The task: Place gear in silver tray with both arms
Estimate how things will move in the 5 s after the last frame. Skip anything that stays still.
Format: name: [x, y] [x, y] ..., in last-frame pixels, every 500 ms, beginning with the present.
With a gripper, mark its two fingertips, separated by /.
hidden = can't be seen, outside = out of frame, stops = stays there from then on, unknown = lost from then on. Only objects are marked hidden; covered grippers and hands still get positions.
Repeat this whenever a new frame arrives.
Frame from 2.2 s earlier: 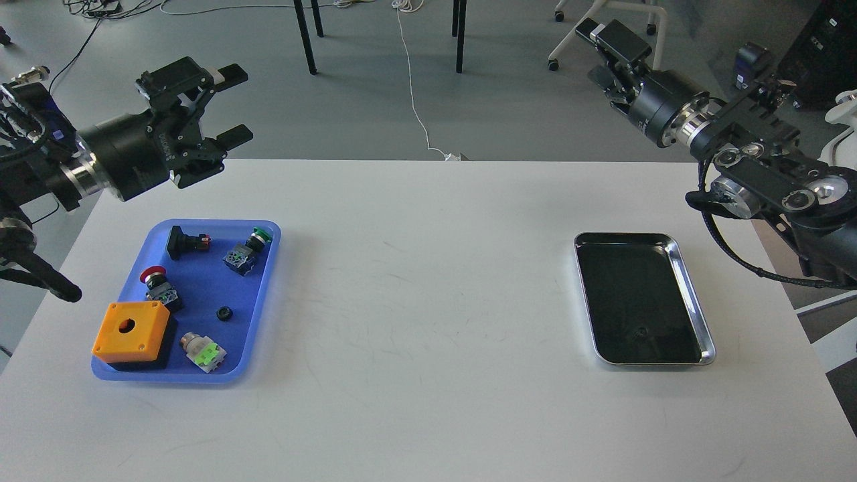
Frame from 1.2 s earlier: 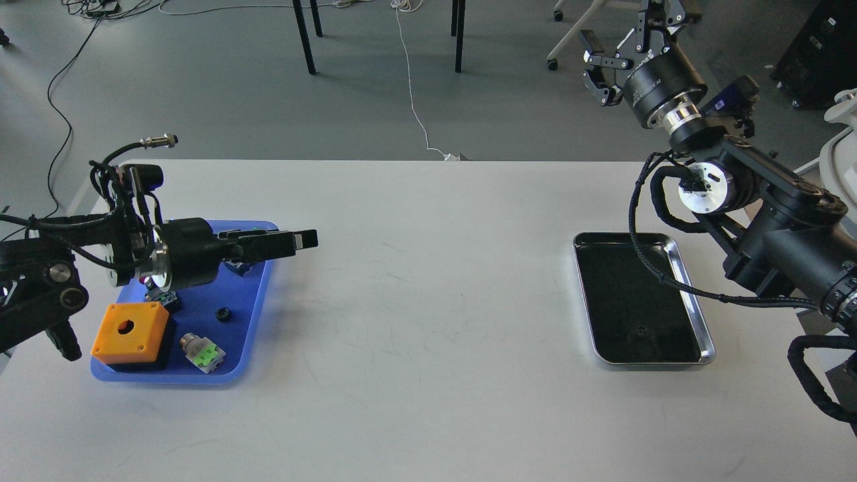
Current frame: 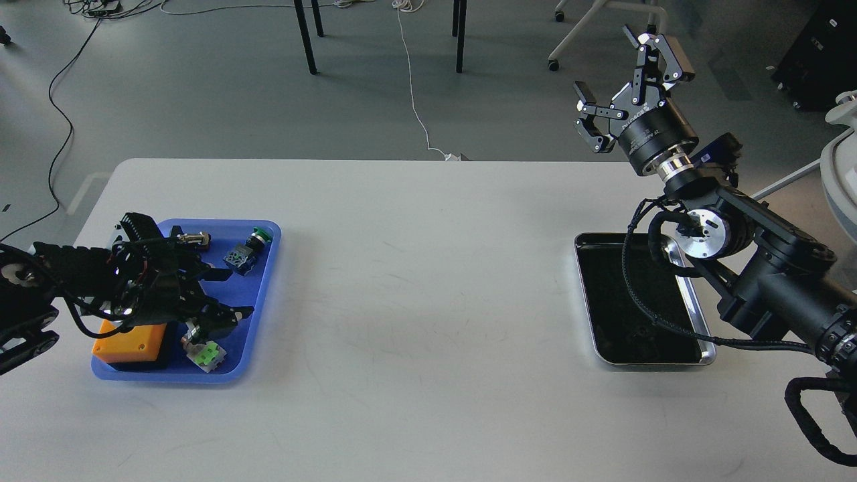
small black gear: hidden [224, 313] hidden hidden [227, 315] [226, 315] [225, 315] [226, 315] [226, 313] [222, 283] [241, 220]
robot's left gripper: [251, 312]/[230, 279] [237, 304]/[217, 275] [239, 308]/[221, 280] [240, 319]/[223, 293] [233, 317]/[217, 292] [233, 320]/[217, 297] [231, 319]/[217, 298] [232, 318]/[221, 303] [231, 317]/[222, 304] [234, 294]/[227, 283] [231, 209]/[223, 196]

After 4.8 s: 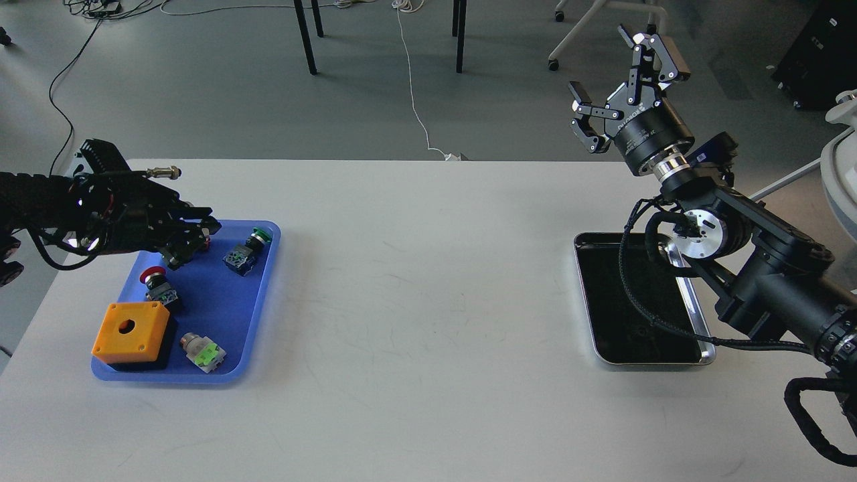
small black gear: [212, 225] [306, 208] [456, 266] [506, 321] [492, 317] [485, 329] stops
robot's left gripper: [216, 233]/[209, 221] [328, 215]/[322, 202] [458, 270]/[454, 256] [513, 327]/[510, 313] [497, 321]/[494, 307] [492, 336]/[488, 321] [495, 350]/[484, 308] [508, 186]/[470, 180] outside/[355, 1] outside/[272, 25] [172, 3]/[229, 55]
robot's right gripper: [619, 28]/[572, 80] [663, 30]/[613, 83] [757, 83]/[704, 133] [770, 98]/[717, 147] [766, 98]/[713, 147] [766, 95]/[712, 144] [767, 84]/[712, 134] [775, 54]/[717, 107] outside/[654, 52] [499, 54]/[516, 102] [404, 274]/[444, 257]

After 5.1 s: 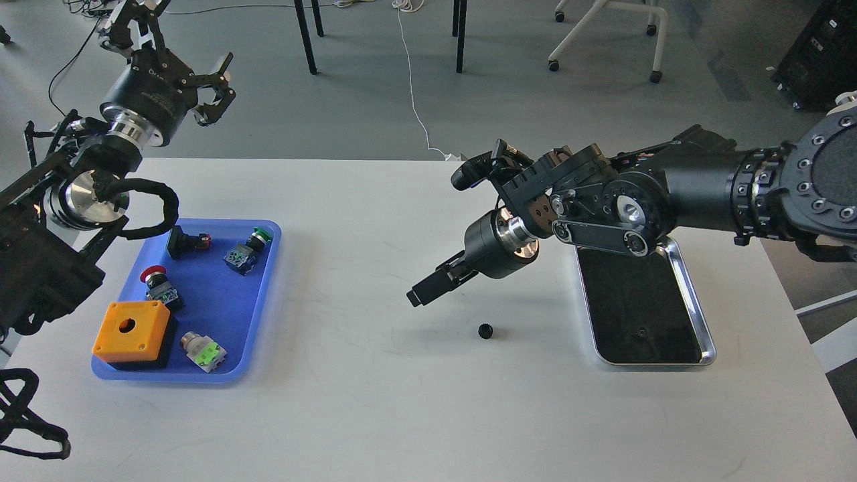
small black gear: [485, 331] [485, 331] [485, 331] [485, 331] [487, 333] [485, 330] [488, 313] [608, 271] [657, 287] [643, 291] [643, 291]
robot's left gripper: [165, 2]/[223, 54] outside/[200, 50] [141, 7]/[201, 60] [135, 7]/[195, 60] [129, 4]/[191, 58] [124, 3]/[186, 56] [113, 1]/[176, 54] outside/[177, 54] [113, 1]/[175, 56] [117, 6]/[179, 60] outside/[175, 46]
robot's right gripper: [412, 297]/[450, 274] [465, 328]/[493, 302] [470, 335]/[492, 315] [477, 340]/[493, 324] [480, 340]/[489, 331] [483, 339]/[490, 332] [472, 315]/[479, 307] [616, 276]/[624, 269] [648, 290]/[659, 282] [629, 296]/[653, 281] [571, 127]/[610, 123]

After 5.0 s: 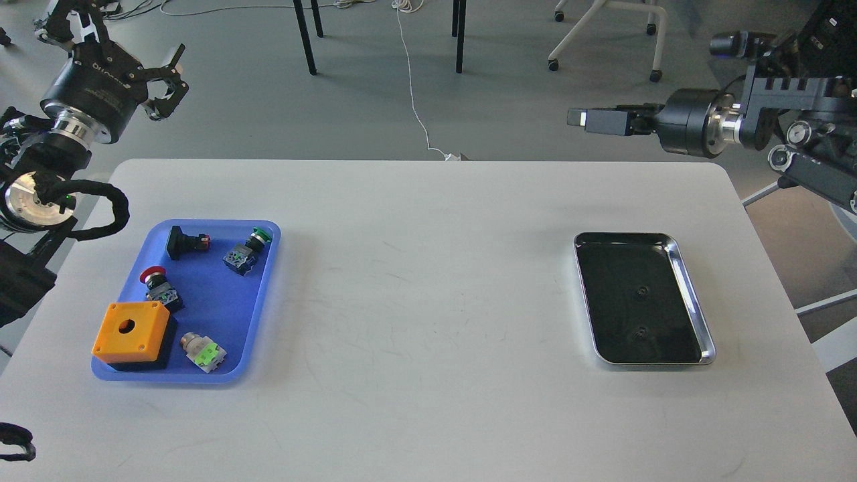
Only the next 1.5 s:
robot's left gripper: outside/[174, 45] outside/[188, 38] outside/[265, 35] outside/[289, 32]
robot's right gripper: [570, 121]/[609, 117] outside outside outside

